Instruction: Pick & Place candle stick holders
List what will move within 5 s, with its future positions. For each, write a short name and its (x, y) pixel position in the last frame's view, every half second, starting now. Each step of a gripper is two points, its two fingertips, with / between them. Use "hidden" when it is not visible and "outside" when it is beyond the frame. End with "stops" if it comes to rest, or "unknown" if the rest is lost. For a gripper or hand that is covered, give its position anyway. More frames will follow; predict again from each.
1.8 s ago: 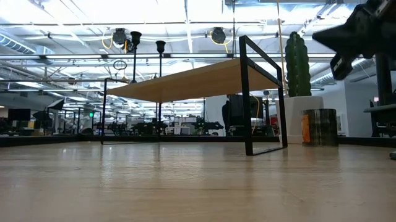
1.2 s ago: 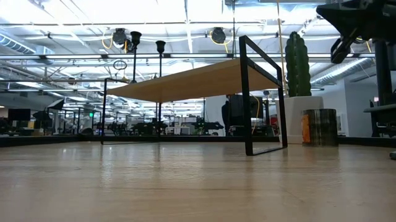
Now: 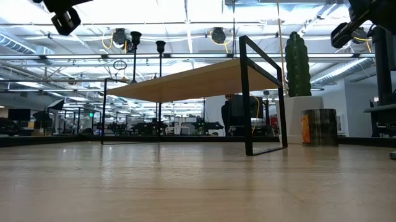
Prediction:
robot's left gripper: outside (88, 11)/(84, 2) (82, 14)/(77, 6) (75, 11)/(68, 2) (74, 10)/(67, 2) (74, 11)/(67, 2) (75, 11)/(68, 2) (75, 11)/(68, 2) (75, 11)/(68, 2) (74, 13)/(67, 5) (76, 14)/(70, 6)

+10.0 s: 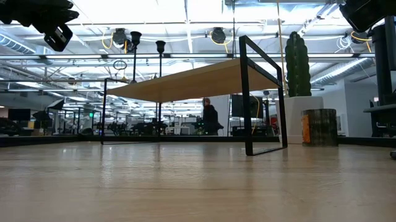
black candlestick holder: (394, 154) (394, 154) (394, 154) (394, 154) (394, 153) (387, 104) (381, 55) hidden hidden hidden hidden
robot's left gripper: (76, 15)/(70, 7) (76, 15)/(70, 7) (76, 15)/(70, 7) (76, 15)/(70, 7) (76, 15)/(70, 7) (76, 15)/(70, 7) (76, 15)/(70, 6) (83, 19)/(78, 11) outside outside outside

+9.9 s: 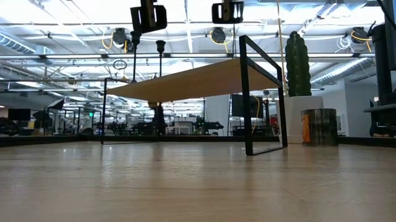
black candlestick holder: hidden hidden (157, 5) (167, 20) (175, 44) (173, 54) (170, 57) (169, 58) (168, 56) (167, 51) (167, 51)
robot's left gripper: outside outside outside outside (184, 26)/(185, 26) (179, 39)/(180, 39) (179, 45)/(180, 45) (178, 47)/(179, 47) (169, 47)/(177, 47) (167, 36)/(177, 35) (166, 25)/(176, 23)

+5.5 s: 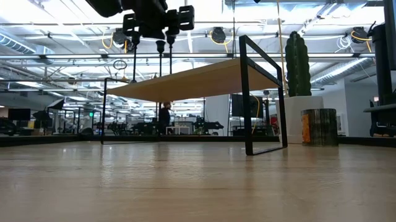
robot's left gripper: (167, 35)/(177, 34) (167, 33)/(177, 31) (167, 29)/(177, 28) (156, 18)/(168, 16) (170, 9)/(181, 1) (189, 47)/(199, 40) (189, 69)/(199, 65) (187, 78)/(196, 74) (182, 82)/(192, 78) (181, 82)/(190, 78) (176, 75)/(185, 70)
robot's right gripper: outside outside outside outside outside outside outside/(248, 0) stops

